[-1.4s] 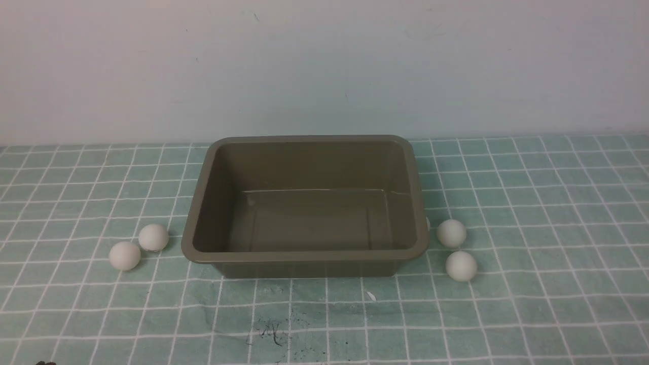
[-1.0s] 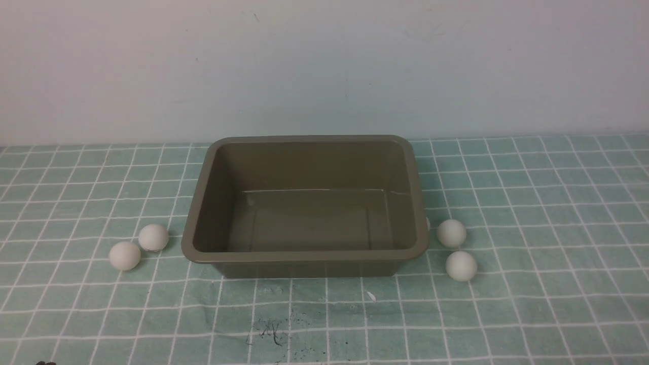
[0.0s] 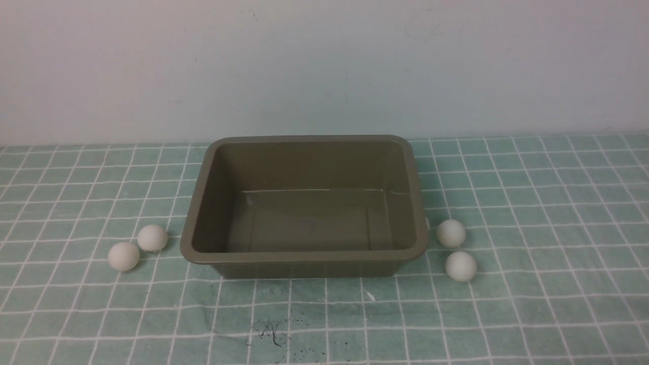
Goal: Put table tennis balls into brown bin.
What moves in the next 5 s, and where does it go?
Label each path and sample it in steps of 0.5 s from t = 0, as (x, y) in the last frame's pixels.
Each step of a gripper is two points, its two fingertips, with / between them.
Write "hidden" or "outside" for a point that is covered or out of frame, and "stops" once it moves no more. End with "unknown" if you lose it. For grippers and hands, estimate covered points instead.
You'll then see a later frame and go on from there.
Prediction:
white table tennis ball: (125, 255) (125, 255) (125, 255) (125, 255) (117, 257) (147, 195) (268, 209) (333, 198) (365, 189) (374, 188) (376, 188)
white table tennis ball: (153, 237) (153, 237) (153, 237) (153, 237) (166, 204) (177, 162) hidden (159, 172) (153, 179) (206, 164) (244, 218)
robot's left gripper: outside (64, 184)/(64, 184) (125, 257)/(125, 257) (109, 239)/(132, 237) (106, 253)/(145, 253) (127, 197)/(152, 199) (235, 180)/(275, 187) (139, 138)/(172, 134) (152, 178)/(174, 179) (195, 133)/(215, 132) (197, 163)/(228, 169)
robot's right gripper: outside outside outside (646, 281)/(646, 281) (640, 266)/(640, 266) (629, 253)/(629, 253) (542, 233)/(548, 233) (533, 242)/(559, 239) (534, 246)/(560, 243) (534, 245)/(560, 244) (508, 251)/(541, 251)

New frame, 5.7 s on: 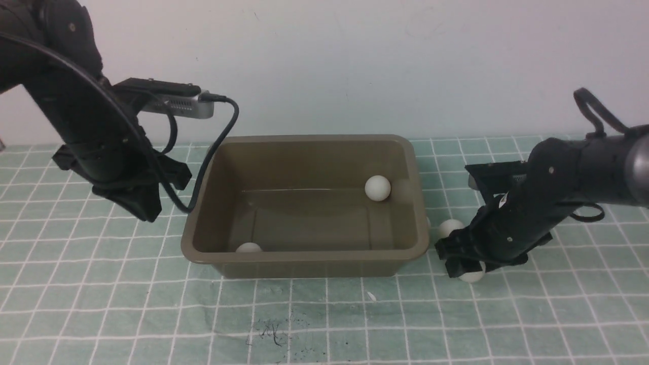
brown plastic bin: (305, 206) (305, 206) (305, 206) (305, 206) (302, 206) (293, 206) (284, 206) stops
white table tennis ball: (376, 188) (376, 188) (376, 188) (376, 188) (373, 188) (364, 188) (355, 188) (339, 191) (327, 194) stops
white table tennis ball: (248, 255) (278, 253) (298, 253) (304, 252) (298, 253) (284, 253) (270, 253) (251, 254) (238, 255) stops
white table tennis ball: (469, 268) (427, 177) (329, 224) (287, 198) (274, 190) (286, 191) (297, 193) stops
white table tennis ball: (451, 233) (451, 233) (451, 233) (459, 231) (442, 228) (374, 230) (306, 232) (280, 236) (261, 239) stops
white table tennis ball: (416, 225) (416, 225) (416, 225) (416, 225) (416, 225) (416, 225) (416, 225) (417, 179) (395, 163) (310, 231) (291, 241)
robot's left gripper: (154, 213)/(154, 213) (128, 246)/(128, 246) (129, 256)/(129, 256) (130, 253)/(130, 253) (130, 252)/(130, 252) (128, 258)/(128, 258) (124, 265)/(124, 265) (120, 264)/(120, 264) (120, 267)/(120, 267) (115, 262)/(115, 262) (110, 249)/(110, 249)
robot's right gripper: (454, 269)/(479, 266) (411, 174)/(437, 169) (458, 168)/(500, 154) (442, 215)/(474, 215) (425, 173)/(449, 174) (415, 164)/(457, 154) (405, 202)/(436, 201) (416, 230)/(438, 228) (362, 143)/(385, 143) (480, 89)/(492, 88) outside

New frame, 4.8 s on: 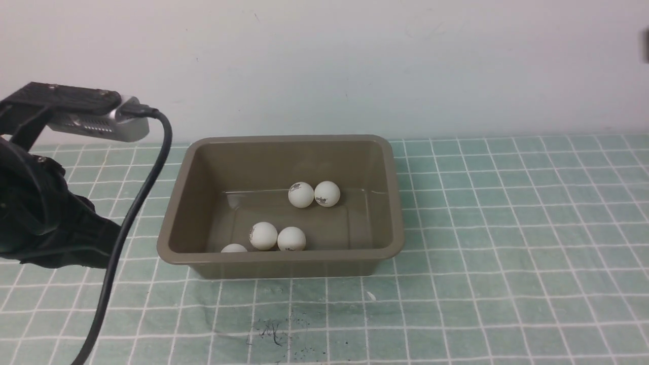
white table tennis ball: (234, 258) (240, 257) (250, 254) stops
robot's left gripper: (106, 256)/(106, 256) (123, 247)/(123, 247) (18, 281)/(18, 281) outside outside outside stops

